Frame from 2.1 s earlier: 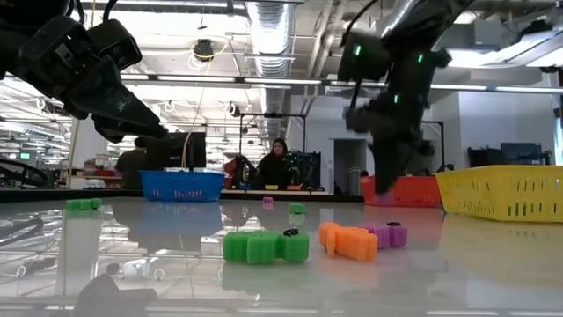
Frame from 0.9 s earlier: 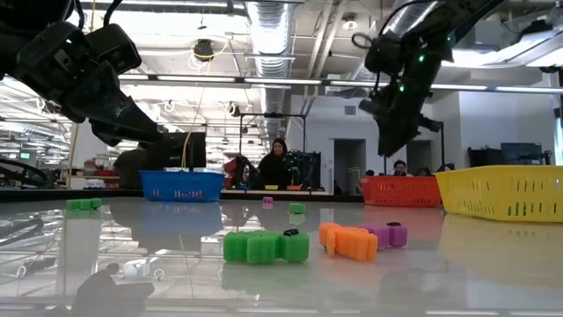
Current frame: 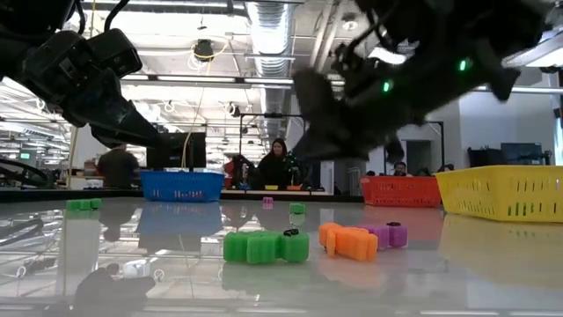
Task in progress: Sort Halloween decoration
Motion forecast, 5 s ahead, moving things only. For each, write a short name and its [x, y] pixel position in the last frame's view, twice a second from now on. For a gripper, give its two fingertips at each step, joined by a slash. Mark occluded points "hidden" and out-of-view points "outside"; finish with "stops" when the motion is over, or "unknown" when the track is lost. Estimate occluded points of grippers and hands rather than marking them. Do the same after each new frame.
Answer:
green Halloween toy: [297, 209] [297, 209] [294, 207] [292, 210] [292, 210] [293, 210] [292, 203] [306, 168] [418, 127] [480, 134] hidden
robot's right gripper: [295, 150]/[305, 154] [275, 192]/[296, 200] [282, 216]/[297, 220] [282, 158]/[283, 158] [281, 159]/[292, 166] [280, 210]/[302, 213] [292, 224]/[302, 225] [291, 155]/[295, 157] [432, 122]/[434, 123] [484, 130]/[488, 130] [502, 140]/[509, 138]

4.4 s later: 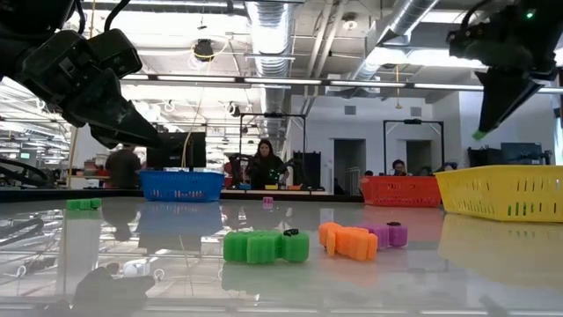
orange Halloween toy: hidden hidden hidden hidden hidden [547, 188] [331, 201] [285, 207] stops
robot's left gripper: [162, 145]/[156, 137] [162, 144]/[156, 137] [162, 144]/[156, 137] [162, 145]/[156, 137] [162, 145]/[156, 137] [162, 145]/[156, 137] [161, 145]/[155, 137] [157, 149]/[150, 142] [153, 155]/[147, 148] stops
robot's right gripper: [484, 128]/[487, 128] [494, 139]/[502, 136] [498, 66]/[491, 98] outside outside outside [276, 65]/[276, 65] [270, 99]/[270, 102] [268, 162]/[270, 162] [274, 192]/[287, 189] [279, 241]/[289, 236]

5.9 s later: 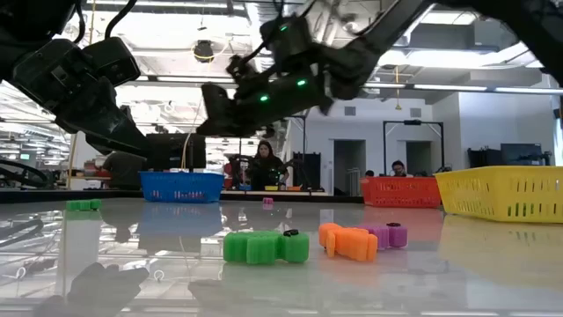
green Halloween toy: [84, 204] [84, 204] [84, 204] [84, 204] [84, 204] [84, 204] [84, 204] [84, 204] [85, 204] [97, 185] hidden
robot's left gripper: [154, 154]/[148, 146] [153, 156]/[146, 149] [141, 161]/[131, 151] [116, 31]/[73, 2] [293, 37]/[253, 11] [307, 178]/[270, 168] [92, 193]/[61, 197] [98, 197]/[90, 199] [92, 211]/[87, 214] [96, 208]/[95, 208] [164, 101]/[163, 99]
robot's right gripper: [205, 134]/[209, 135] [182, 152]/[196, 155] [211, 104]/[225, 115] outside/[302, 13] [326, 2]/[329, 25] outside/[336, 22] [338, 29]/[338, 45] [329, 58]/[332, 71] [328, 61]/[332, 73] [328, 61]/[332, 73] [324, 52]/[329, 67]

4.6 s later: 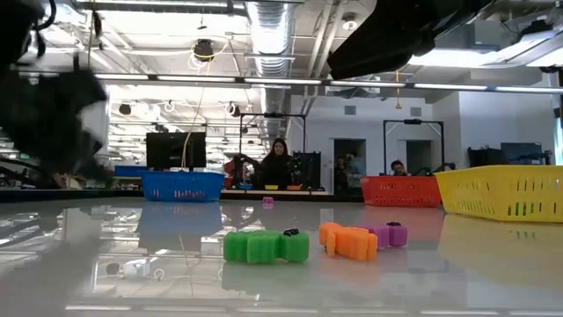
robot's left gripper: [110, 189]/[109, 189] [179, 108]/[178, 107] [359, 129]/[359, 129] [475, 140]/[477, 139] [504, 140]/[507, 139] [498, 150]/[513, 146] [327, 177]/[323, 180] [272, 179]/[266, 187] [272, 176]/[272, 179] [272, 175]/[270, 179] [268, 184]/[265, 186]
robot's right gripper: [328, 61]/[332, 73] [318, 27]/[322, 47] outside outside outside outside outside outside outside outside outside

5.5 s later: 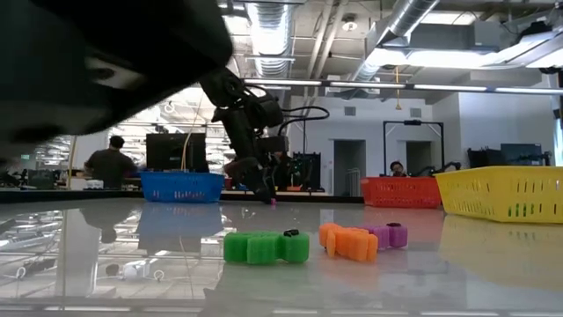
purple Halloween toy: [271, 202] [278, 202] [308, 182] [358, 147] [374, 139] hidden hidden hidden hidden hidden hidden
robot's left gripper: [268, 210]/[263, 213] [259, 209]/[258, 209] [290, 199]/[290, 199] [362, 140]/[362, 140] [380, 147]/[380, 147] [380, 177]/[380, 179] [380, 155]/[379, 167] [296, 121]/[293, 127] [209, 95]/[206, 86] [174, 52]/[154, 26] [161, 32]/[136, 10]
robot's right gripper: outside outside outside outside outside outside outside outside outside outside/[338, 48] [375, 225]/[345, 230]

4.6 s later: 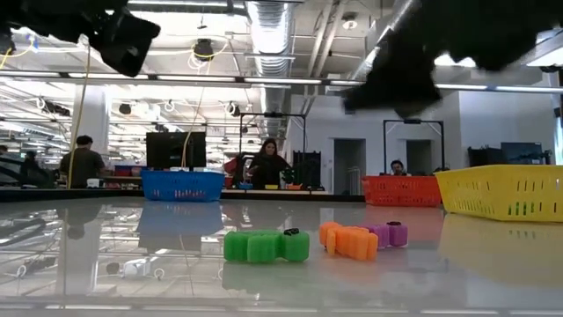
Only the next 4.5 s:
purple Halloween toy: [380, 235] [380, 235] [376, 234] [376, 172] [366, 140] hidden hidden hidden hidden hidden
orange Halloween toy: [348, 241] [348, 241] [325, 236] stops
robot's left gripper: [162, 34]/[136, 6] [160, 32]/[136, 9] [161, 32]/[136, 10] [161, 43]/[137, 25] [160, 45]/[137, 28] [161, 46]/[137, 28] [160, 48]/[136, 30] [159, 53]/[135, 37] [159, 52]/[135, 36] [159, 49]/[136, 32]
robot's right gripper: [383, 11]/[336, 83] [378, 266]/[350, 255] [395, 305]/[388, 300] [363, 130]/[359, 131] [358, 126]/[359, 125] [373, 149]/[376, 149] [384, 174]/[393, 172] [369, 156]/[382, 158] [367, 54]/[357, 80] [332, 96]/[305, 124]

